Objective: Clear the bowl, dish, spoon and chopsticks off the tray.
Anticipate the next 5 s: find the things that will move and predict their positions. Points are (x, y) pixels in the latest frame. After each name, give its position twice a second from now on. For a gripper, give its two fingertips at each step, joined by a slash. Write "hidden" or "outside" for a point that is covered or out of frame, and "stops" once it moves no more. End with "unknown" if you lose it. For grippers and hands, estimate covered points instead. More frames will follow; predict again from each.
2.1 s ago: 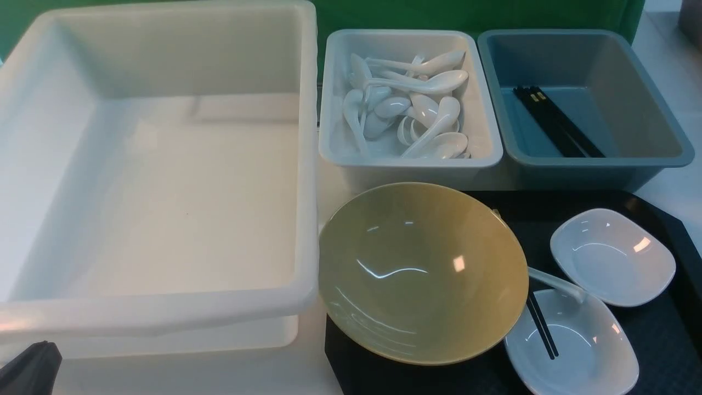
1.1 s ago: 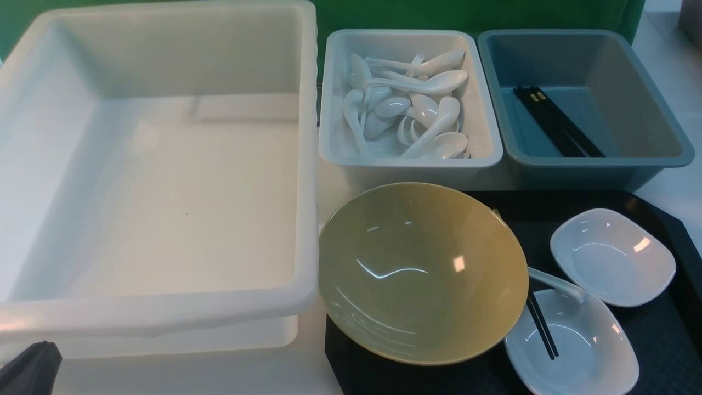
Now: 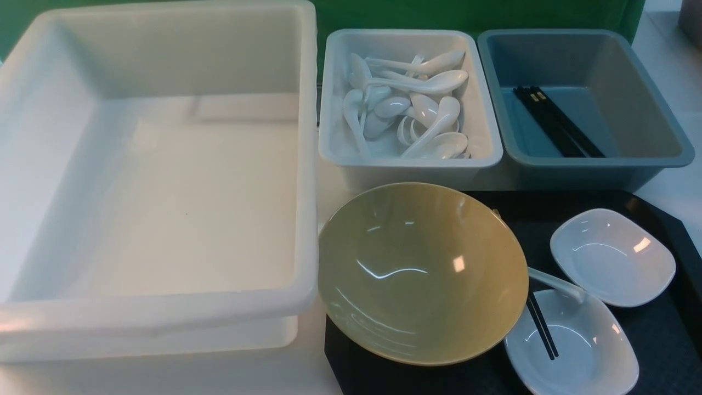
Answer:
large yellow bowl: (423, 273) (423, 273) (423, 273) (425, 276) (431, 279) (437, 280) (443, 278) (471, 232) (238, 97) (147, 183) (135, 217)
pair of black chopsticks: (524, 283) (524, 283) (524, 283) (524, 283) (524, 283) (524, 283) (526, 283) (541, 279) stops
white soup spoon: (516, 270) (516, 270) (516, 270) (516, 270) (516, 270) (516, 270) (517, 270) (529, 271) stops
small white dish: (571, 345) (571, 345) (571, 345) (571, 345) (571, 345) (571, 345) (578, 346) (608, 354) (615, 356) stops
robot's left gripper: outside (114, 71)/(115, 71) (392, 211)/(392, 211) (459, 281)/(460, 281) (516, 271)/(530, 282) (381, 170)/(416, 201) (392, 221)/(410, 235) (427, 186)/(429, 186) outside (52, 188)/(58, 187) (43, 175)/(77, 169)
robot's right gripper: outside outside outside (692, 345)/(695, 343) (691, 345)/(694, 343) (691, 344)/(694, 342) (691, 344)/(694, 342) (691, 344)/(694, 342) (688, 343)/(691, 342) (686, 339)/(690, 337) (682, 341)/(686, 339)

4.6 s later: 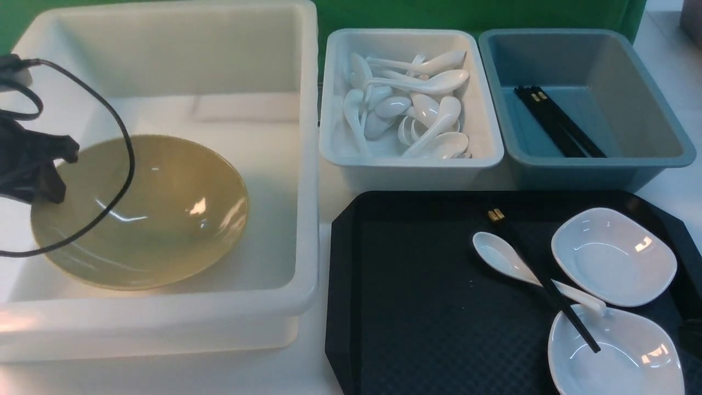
large yellow bowl: (139, 212) (133, 217) (116, 217) (97, 219) stops
pair of black chopsticks: (544, 279) (544, 279) (544, 279) (544, 279) (544, 276) (545, 268) (538, 275) (532, 283) (534, 273) (542, 254) (550, 235)
white soup spoon: (531, 271) (531, 271) (531, 271) (531, 271) (532, 271) (535, 273) (532, 278) (529, 283) stops
robot's left gripper: (45, 192)/(59, 190) (75, 178)/(101, 174) (23, 208)/(41, 206) (136, 115)/(153, 118) (109, 343)/(126, 351) (92, 303)/(111, 311) stops
robot's right gripper: (686, 338)/(690, 337) (679, 342)/(684, 340) (677, 338)/(681, 336) (601, 281)/(632, 271) (520, 248)/(548, 234) (525, 263)/(529, 261) (525, 246)/(529, 244) (511, 275)/(516, 273) (502, 285)/(524, 272) (508, 271)/(514, 267) (526, 243)/(531, 239)

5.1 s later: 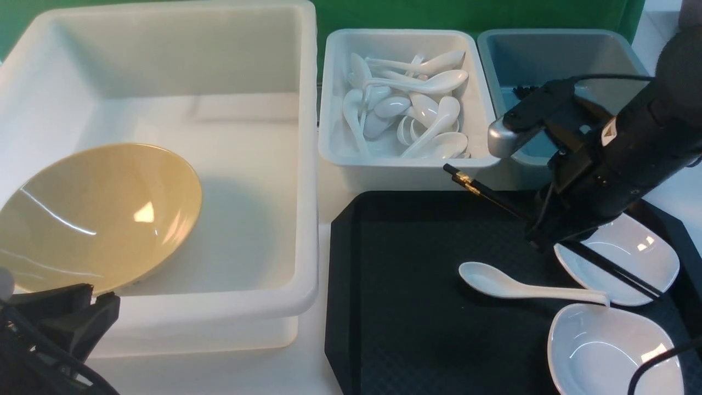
pair of black chopsticks: (552, 232) (557, 164) (553, 131) (542, 138) stops
white soup spoon: (526, 287) (526, 287) (526, 287) (525, 287) (503, 227) (458, 131) (423, 114) (409, 108) stops
small white dish: (615, 356) (615, 356) (615, 356) (615, 356) (615, 356) (615, 356) (615, 356) (608, 355) (585, 319) (519, 150) (286, 176)
robot's left gripper: (91, 297)/(110, 305) (90, 296)/(110, 304) (91, 299)/(111, 307) (99, 299)/(118, 306) (100, 299)/(119, 307) (100, 299)/(119, 306) (103, 302)/(122, 309) (106, 294)/(125, 301) (105, 292)/(124, 298) (97, 285)/(100, 287) (96, 282)/(97, 282)
robot's right gripper: (535, 236)/(540, 231) outside (542, 124)/(576, 115) (463, 300)/(486, 274) (467, 283)/(470, 279) outside (485, 55)/(519, 39) (640, 331)/(682, 326) (619, 354)/(640, 353) (572, 136)/(578, 135) (275, 151)/(280, 147)

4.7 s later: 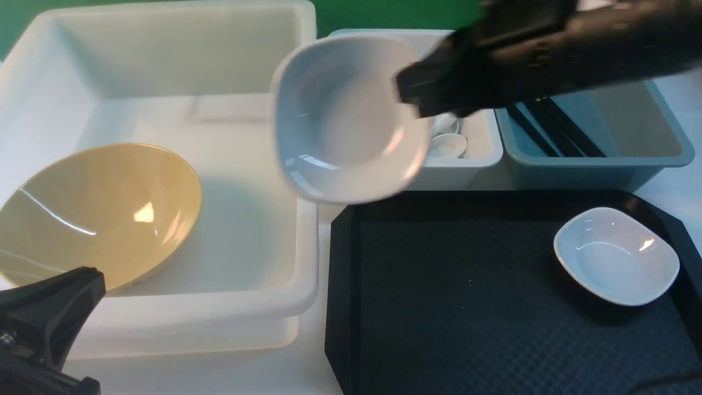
large yellow bowl: (97, 219) (90, 218) (86, 218) (82, 218) stops
small white dish: (351, 119) (242, 214) (237, 212) stops
small white dish: (616, 257) (616, 257) (616, 257) (616, 257) (603, 257) (570, 258) (536, 229) (501, 155) (358, 156) (229, 196) (235, 209)
robot's left gripper: (96, 282)/(96, 282) (96, 282)/(96, 282) (95, 281)/(96, 281) (104, 299)/(105, 299) (101, 285)/(102, 285) (101, 287)/(101, 287) (102, 291)/(103, 291) (98, 282)/(99, 283) stops
robot's right gripper: (399, 90)/(404, 87) (268, 175)/(272, 171) (254, 186)/(262, 180) (322, 77)/(357, 47) (597, 236)/(599, 235) (522, 255)/(528, 253) (560, 256)/(590, 249) (558, 185)/(563, 184) (276, 70)/(281, 67) (250, 146)/(263, 136) (260, 98)/(291, 68)

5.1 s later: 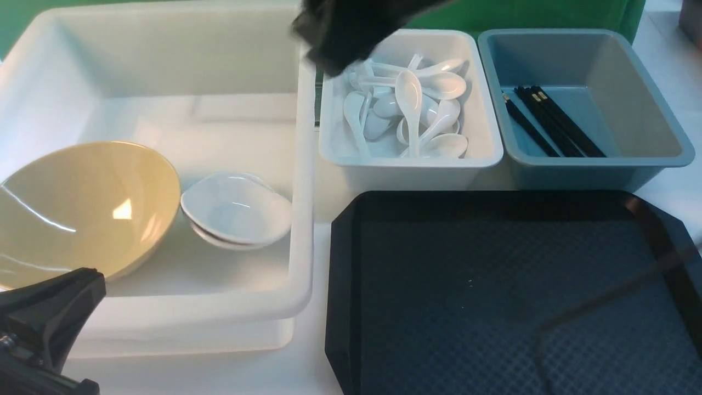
robot's left gripper: (96, 282)/(96, 283) (97, 284)/(97, 284) (97, 284)/(97, 284) (97, 285)/(97, 285) (100, 292)/(100, 292) (101, 293)/(101, 293) (101, 293)/(101, 293) (36, 328)/(36, 328) (54, 356)/(54, 356) stops
robot's right gripper: (308, 39)/(335, 6) (700, 29)/outside (656, 212)/(661, 209) (647, 287)/(652, 282) outside outside stops

